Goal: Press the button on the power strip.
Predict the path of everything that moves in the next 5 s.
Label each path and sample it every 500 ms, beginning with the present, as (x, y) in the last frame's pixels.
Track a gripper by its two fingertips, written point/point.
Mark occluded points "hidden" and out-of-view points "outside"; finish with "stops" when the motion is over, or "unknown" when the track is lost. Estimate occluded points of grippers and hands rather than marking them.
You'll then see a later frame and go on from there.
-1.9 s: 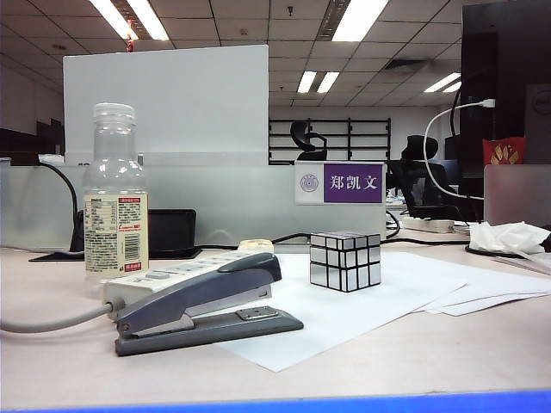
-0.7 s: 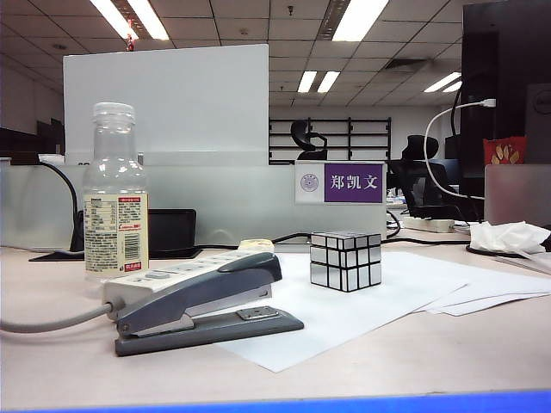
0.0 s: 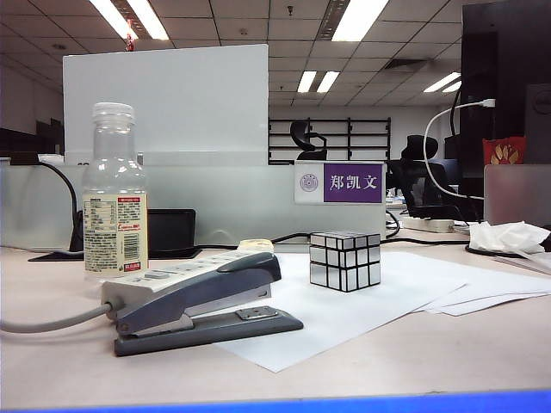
robot's left gripper: outside outside (76, 136)/(76, 136) (79, 184)/(79, 184) (104, 199)/(104, 199) (124, 244)/(124, 244) (156, 236)/(156, 236) (160, 257)/(160, 257) (161, 260)/(161, 260) stops

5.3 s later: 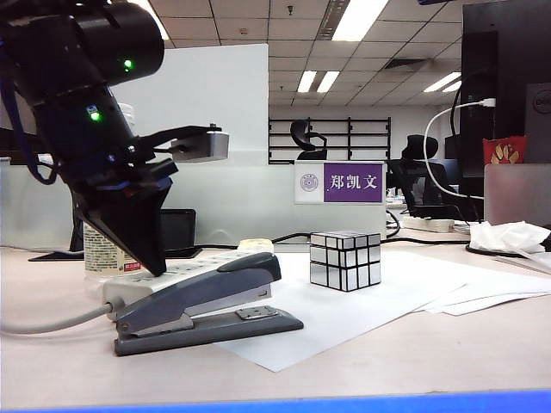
robot's left gripper: (162, 274)/(162, 274) (170, 279)/(170, 279) (176, 242)/(176, 242) (174, 213)/(174, 213) (157, 139)/(157, 139) outside outside outside outside outside outside

